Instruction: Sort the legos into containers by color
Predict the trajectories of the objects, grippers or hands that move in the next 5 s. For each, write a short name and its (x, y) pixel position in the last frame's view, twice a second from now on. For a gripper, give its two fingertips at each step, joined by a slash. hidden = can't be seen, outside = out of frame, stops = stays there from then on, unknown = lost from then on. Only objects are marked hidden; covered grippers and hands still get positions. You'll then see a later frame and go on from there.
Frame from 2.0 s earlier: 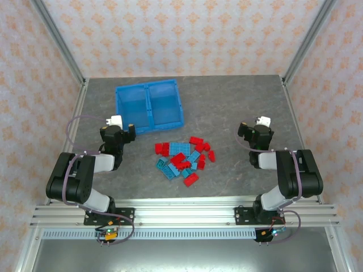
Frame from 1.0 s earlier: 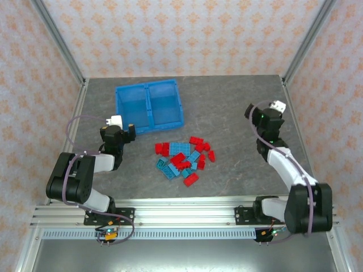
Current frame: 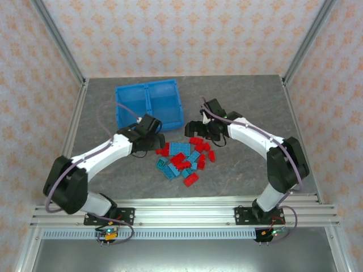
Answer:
small red brick: (158, 148) hidden hidden hidden hidden (168, 110) stops
robot's left gripper: (147, 144)/(160, 142) (154, 148)/(163, 147) (157, 146)/(163, 145) (154, 135)/(160, 134) (161, 96)/(166, 96) (160, 103)/(169, 102) (161, 130)/(171, 133) (156, 160)/(167, 166) (158, 160)/(165, 164) (160, 157)/(165, 159) (132, 116)/(138, 115)
robot's right gripper: (188, 134)/(206, 136) (189, 135)/(207, 137) (189, 135)/(207, 138) (189, 131)/(208, 133) (191, 126)/(210, 129) (194, 125)/(212, 128) (193, 127)/(211, 130) (192, 129)/(211, 132) (193, 128)/(212, 131) (189, 132)/(206, 134) (182, 144)/(198, 142)

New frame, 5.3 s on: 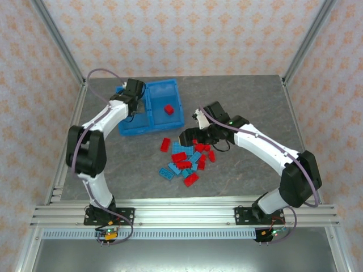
narrow red brick: (165, 144) (165, 144) (165, 144) (165, 144) (165, 144) hidden hidden hidden (160, 116) hidden hidden
robot's left gripper: (130, 108)/(135, 107) (131, 109)/(140, 108) (129, 97)/(146, 101) (139, 142)/(148, 165) (147, 153)/(149, 177) (150, 152)/(152, 176) (147, 144)/(154, 167) (146, 142)/(155, 164) (149, 144)/(156, 166) (170, 130)/(184, 145) (179, 147)/(190, 156)
robot's right gripper: (182, 142)/(198, 140) (184, 138)/(202, 137) (162, 144)/(175, 140) (158, 144)/(170, 143) (158, 144)/(169, 144) (165, 144)/(170, 144) (166, 101)/(172, 102) (157, 105)/(165, 105) (157, 101)/(168, 100) (193, 113)/(211, 111) (200, 139)/(217, 135)

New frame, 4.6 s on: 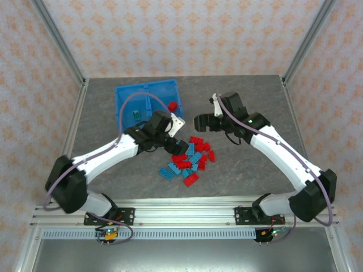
wide red brick: (179, 157) (177, 158) (174, 158) (171, 158) hidden (164, 108) stops
robot's left gripper: (172, 135)/(186, 146) (179, 149)/(188, 157) (179, 155)/(184, 159) (177, 136)/(181, 140) (164, 88)/(169, 90) (157, 92)/(170, 94) (138, 99)/(158, 116) (138, 157)/(142, 183) (144, 160)/(146, 185) (146, 160)/(147, 185) (148, 159)/(149, 184)
robot's right gripper: (197, 122)/(216, 120) (200, 139)/(217, 135) (199, 140)/(216, 136) (198, 140)/(216, 136) (201, 137)/(218, 134) (201, 135)/(219, 132) (168, 158)/(178, 154) (162, 166)/(168, 162) (169, 171)/(176, 167) (171, 171)/(176, 167) (172, 173)/(177, 168)

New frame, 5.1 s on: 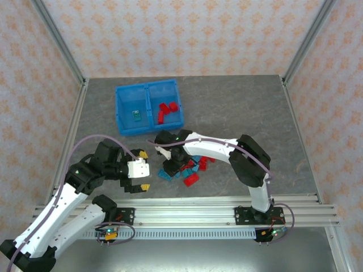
blue rectangular brick: (165, 175) (166, 173) (165, 160) (154, 134) (130, 114) (120, 113) (123, 118) (128, 120) (134, 122) hidden hidden
narrow light blue brick: (174, 172) (174, 172) (174, 171) hidden hidden hidden hidden hidden (126, 121) hidden hidden
robot's left gripper: (148, 159)/(149, 184) (148, 159)/(149, 184) (148, 158)/(150, 183) (143, 149)/(151, 172) (113, 134)/(134, 149) (89, 131)/(117, 134) (92, 128)/(119, 129) (115, 127)/(139, 126) (183, 151)/(199, 155) (186, 158)/(194, 163) (185, 153)/(189, 155)
robot's right gripper: (172, 173)/(177, 168) (173, 173)/(176, 169) (171, 164)/(174, 161) (167, 133)/(171, 131) (131, 106)/(136, 105) (124, 120)/(131, 118) (124, 111)/(136, 107) (163, 109)/(176, 105) (225, 120)/(243, 122) (219, 147)/(237, 148) (214, 150)/(231, 152)

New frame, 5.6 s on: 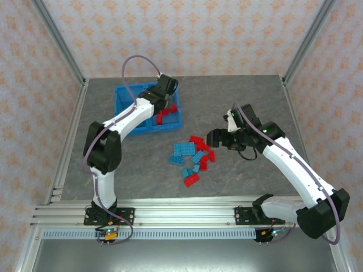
blue rectangular brick: (176, 160) (176, 160) (176, 160) hidden hidden hidden hidden hidden hidden (134, 102) (134, 102)
robot's left gripper: (158, 94)/(163, 95) (153, 94)/(166, 96) (161, 118)/(180, 123) (165, 155)/(184, 161) (170, 157)/(180, 161) (138, 111)/(151, 111) (125, 99)/(136, 96) (123, 100)/(139, 93) (158, 123)/(176, 122) (170, 148)/(181, 147) (172, 148)/(180, 148)
robot's right gripper: (209, 142)/(225, 144) (210, 141)/(226, 143) (205, 138)/(221, 141) (204, 140)/(220, 142) (204, 142)/(219, 145) (199, 146)/(213, 147) (203, 147)/(216, 148) (203, 147)/(217, 149) (205, 143)/(220, 145) stops

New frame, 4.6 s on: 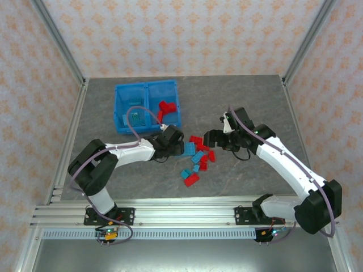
small red brick: (206, 146) (206, 146) (206, 146) (206, 146) (206, 146) (206, 146) (206, 146) (206, 146) (206, 146) (213, 145) (215, 144)
robot's left gripper: (170, 147)/(180, 147) (171, 149)/(178, 149) (161, 153)/(168, 153) (151, 124)/(157, 124) (129, 96)/(135, 95) (126, 102)/(137, 100) (145, 93)/(166, 101) (164, 147)/(164, 171) (163, 154)/(161, 177) stops
robot's right gripper: (206, 142)/(221, 144) (205, 142)/(221, 145) (205, 141)/(220, 144) (199, 142)/(212, 144) (200, 142)/(213, 144) (203, 141)/(216, 143) (203, 139)/(215, 142) (199, 143)/(208, 144) (198, 145)/(207, 146) (195, 144)/(204, 144) (194, 131)/(200, 132)

